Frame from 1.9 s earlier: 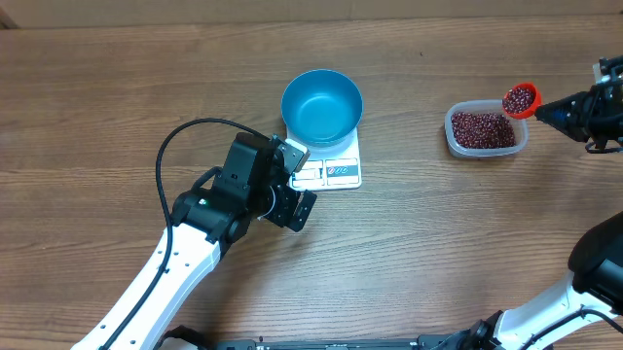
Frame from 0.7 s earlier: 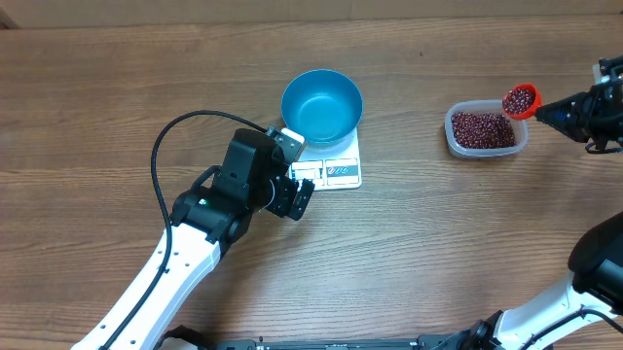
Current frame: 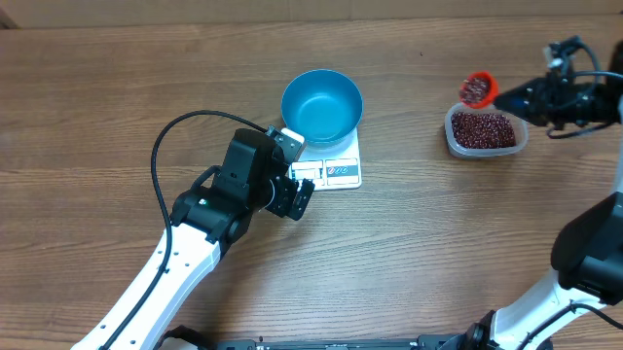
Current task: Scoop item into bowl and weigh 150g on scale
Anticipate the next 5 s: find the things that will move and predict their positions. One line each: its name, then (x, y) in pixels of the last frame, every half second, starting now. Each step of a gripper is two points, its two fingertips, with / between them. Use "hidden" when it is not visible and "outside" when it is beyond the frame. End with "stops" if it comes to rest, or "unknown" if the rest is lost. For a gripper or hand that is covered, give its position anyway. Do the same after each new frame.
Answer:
red measuring scoop: (480, 90) (403, 86) (352, 85) (342, 88) (335, 91) (337, 90) (339, 87) hidden (405, 52) (492, 83) (494, 118)
robot's right gripper: (493, 103)/(493, 103) (412, 91)/(412, 91) (360, 100)/(360, 100) (359, 97)/(359, 97) (345, 106)/(345, 106) (349, 106)/(349, 106) (352, 103)/(352, 103) (349, 103)/(349, 103) (381, 83)/(381, 83) (517, 96)/(517, 96) (496, 131)/(496, 131)

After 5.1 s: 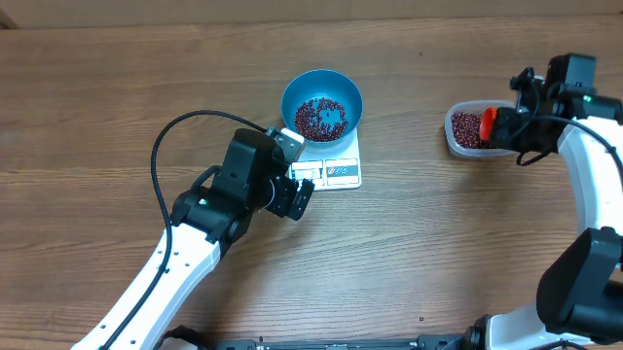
red measuring scoop: (490, 125) (503, 123) (503, 120) (494, 120) (491, 123) (486, 125) (479, 125) (479, 126) (486, 129) (492, 127) (476, 116)
robot's right gripper: (493, 136)/(493, 136) (500, 141)/(500, 141) (504, 144)/(504, 144) (485, 146)/(485, 146) (480, 146)/(480, 146) (479, 148)/(479, 148) (468, 147)/(468, 147) (472, 146)/(472, 146) (485, 144)/(485, 144) (494, 149)/(494, 149) (500, 133)/(500, 133)

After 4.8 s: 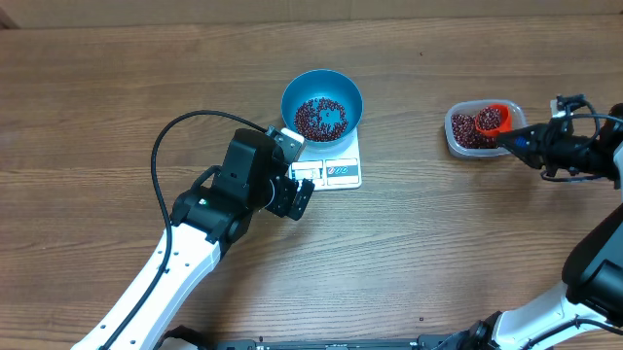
red measuring scoop: (494, 121) (449, 108) (404, 95) hidden hidden hidden hidden (423, 78) (509, 81) hidden hidden
robot's right gripper: (498, 139)/(498, 139) (493, 128)/(493, 128) (426, 119)/(426, 119) (356, 118)/(356, 118) (336, 118)/(336, 118) (344, 117)/(344, 117) (344, 117)/(344, 117) (432, 93)/(432, 93) (504, 125)/(504, 125) (489, 146)/(489, 146) (479, 147)/(479, 147)

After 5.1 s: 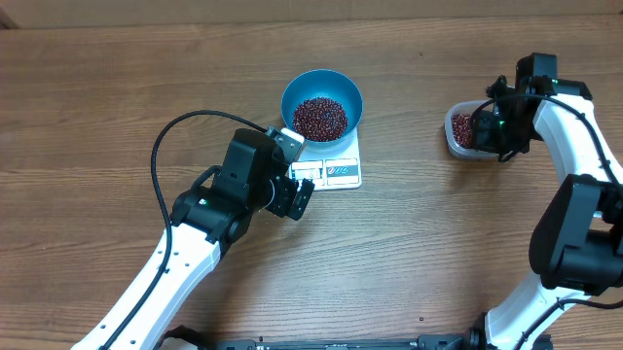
red measuring scoop: hidden hidden hidden (469, 117) (426, 108) (384, 99) (348, 102) hidden hidden hidden (489, 84)
robot's right gripper: (474, 146)/(474, 146) (469, 145)/(469, 145) (481, 141)/(481, 141) (491, 138)/(491, 138) (480, 131)/(480, 131) (403, 114)/(403, 114) (349, 124)/(349, 124) (344, 121)/(344, 121) (349, 117)/(349, 117) (392, 99)/(392, 99) (516, 113)/(516, 113)

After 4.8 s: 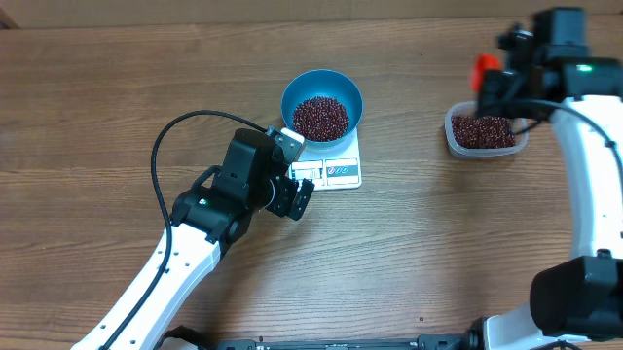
red measuring scoop: (486, 73) (493, 100) (497, 122) (485, 124) (478, 124) (471, 123) (487, 121) (493, 119) (453, 99) (385, 87) (342, 95)
robot's right gripper: (480, 101)/(480, 101) (514, 128)/(514, 128) (495, 142)/(495, 142) (481, 146)/(481, 146) (474, 147)/(474, 147) (464, 146)/(464, 146) (488, 142)/(488, 142) (493, 141)/(493, 141) (454, 121)/(454, 121) (382, 107)/(382, 107) (348, 121)/(348, 121)

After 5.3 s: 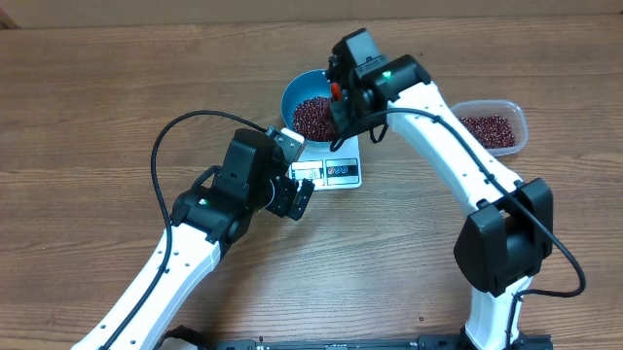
red measuring scoop: (337, 95) hidden (415, 60) (477, 77) (500, 108) (494, 122) (487, 122) (479, 125) (473, 135) (471, 132) (468, 130)
robot's right gripper: (350, 122)/(350, 122) (353, 115)/(353, 115) (376, 102)/(376, 102) (487, 109)/(487, 109) (500, 136)/(500, 136) (489, 150)/(489, 150) (489, 146)/(489, 146) (491, 149)/(491, 149) (489, 161)/(489, 161) (483, 160)/(483, 160) (464, 158)/(464, 158)

